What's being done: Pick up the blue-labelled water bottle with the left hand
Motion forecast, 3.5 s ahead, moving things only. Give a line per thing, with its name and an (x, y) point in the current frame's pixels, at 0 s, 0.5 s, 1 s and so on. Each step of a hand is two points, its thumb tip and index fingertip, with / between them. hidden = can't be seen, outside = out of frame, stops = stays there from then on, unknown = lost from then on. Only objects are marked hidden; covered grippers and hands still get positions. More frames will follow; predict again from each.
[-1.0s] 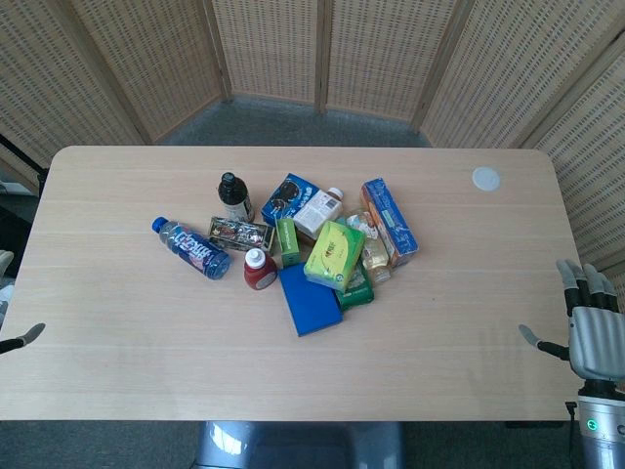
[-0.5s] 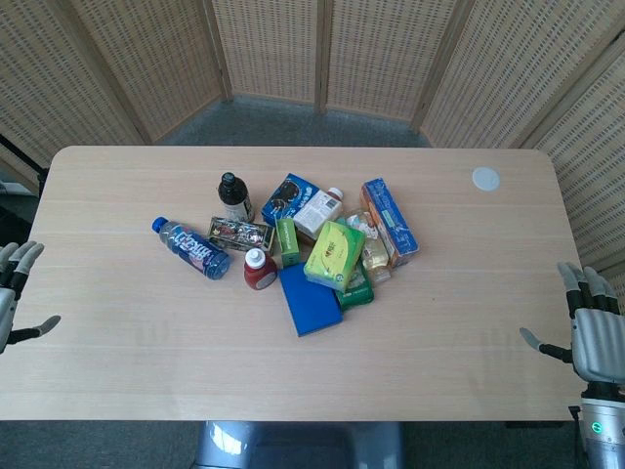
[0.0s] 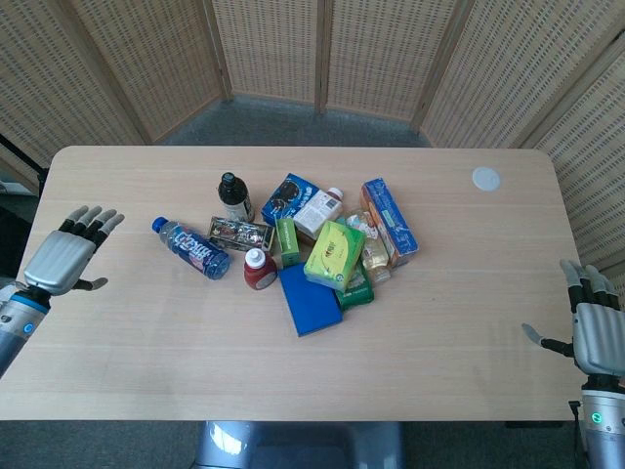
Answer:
blue-labelled water bottle: (192, 249) (192, 249) (192, 249) (192, 249) (192, 255) (190, 246) (182, 214) (178, 185)
left robot hand: (106, 280)/(123, 216) (146, 273)/(174, 219) (166, 274)/(197, 225) (175, 276)/(206, 227) (180, 271)/(205, 239) (180, 260)/(202, 230) (169, 232)/(192, 195) (159, 205)/(185, 163)

